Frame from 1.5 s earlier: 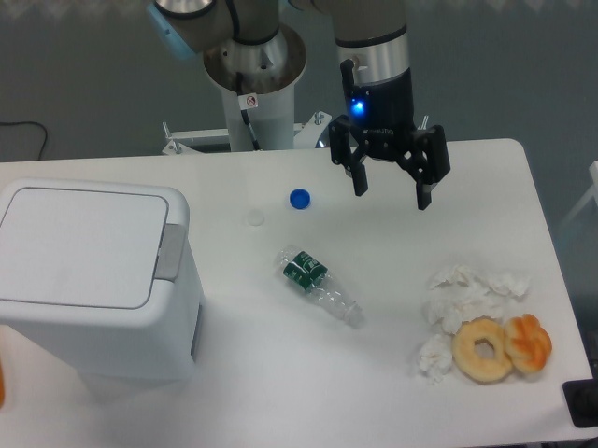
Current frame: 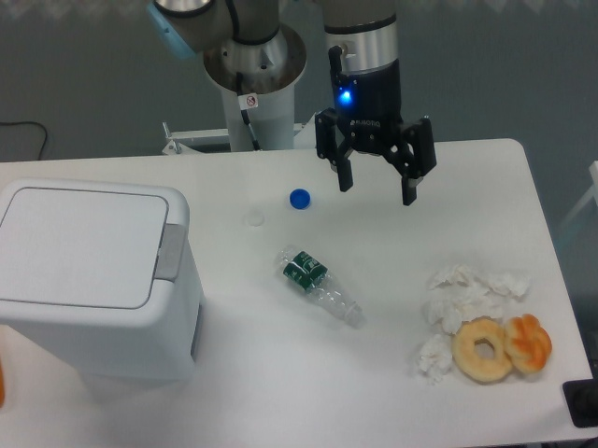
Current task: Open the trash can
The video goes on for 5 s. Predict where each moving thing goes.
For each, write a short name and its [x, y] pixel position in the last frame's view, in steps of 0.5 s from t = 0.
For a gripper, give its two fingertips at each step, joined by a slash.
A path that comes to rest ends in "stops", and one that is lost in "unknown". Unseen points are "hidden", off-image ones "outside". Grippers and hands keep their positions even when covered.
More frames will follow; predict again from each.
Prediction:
white trash can lid: [82, 246] [82, 246] [82, 246] [82, 246] [82, 246] [82, 246] [82, 246] [82, 246] [81, 245] [65, 238] [20, 219]
gripper: [407, 204]/[349, 190] [402, 203]/[341, 192] [398, 203]/[337, 193] [382, 215]/[313, 213] [350, 227]/[277, 233] [317, 247]/[243, 249] [281, 252]/[207, 251] [253, 260]/[181, 256] [244, 263]/[173, 257] [242, 264]/[172, 257] [250, 261]/[179, 256]

